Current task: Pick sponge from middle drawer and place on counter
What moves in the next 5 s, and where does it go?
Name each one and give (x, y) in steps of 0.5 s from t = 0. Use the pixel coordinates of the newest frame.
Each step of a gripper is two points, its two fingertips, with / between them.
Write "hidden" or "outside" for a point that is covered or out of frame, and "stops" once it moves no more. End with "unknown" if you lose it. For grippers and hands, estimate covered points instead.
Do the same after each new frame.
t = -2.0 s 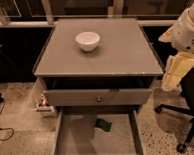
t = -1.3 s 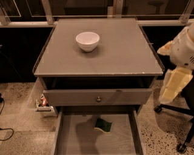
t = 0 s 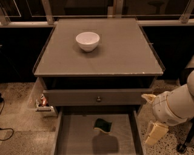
white gripper with yellow fingers: (142, 96)/(147, 144) (136, 101)/(140, 147) (131, 107)/(132, 150) (126, 110)/(125, 149) (124, 113)/(123, 150) (122, 114)/(120, 150) (118, 114)/(115, 147) (114, 114)/(111, 145) (110, 114)/(107, 144) (107, 115)/(104, 143) (107, 117)/(103, 142)

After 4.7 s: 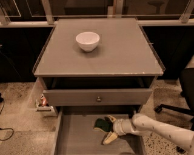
green and yellow sponge: (103, 126) (103, 126) (102, 127) (102, 126) (104, 126) (107, 126) (111, 124) (116, 119) (120, 112) (121, 111) (124, 109)
white gripper with yellow fingers: (107, 115)/(104, 143) (106, 117)/(103, 141) (105, 121)/(101, 135) (105, 121)/(102, 134) (106, 121)/(104, 134) (109, 120)/(107, 134) (114, 118)/(113, 133) (118, 113)/(117, 129) (122, 104)/(121, 121) (123, 103)/(122, 121) (125, 101)/(125, 120)

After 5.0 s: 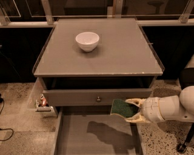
green and yellow sponge: (124, 109) (127, 99) (129, 89) (129, 77) (122, 65) (116, 52) (111, 45) (110, 43) (116, 46) (119, 48) (119, 49)
white gripper with yellow fingers: (125, 101)/(125, 120) (128, 90)/(128, 110) (131, 79)/(131, 101) (130, 67)/(131, 90) (124, 55)/(125, 76) (118, 43)/(119, 63) (113, 37)/(114, 55) (113, 36)/(113, 53) (120, 39)/(118, 54) (123, 42)/(120, 56) (123, 43)/(121, 56)

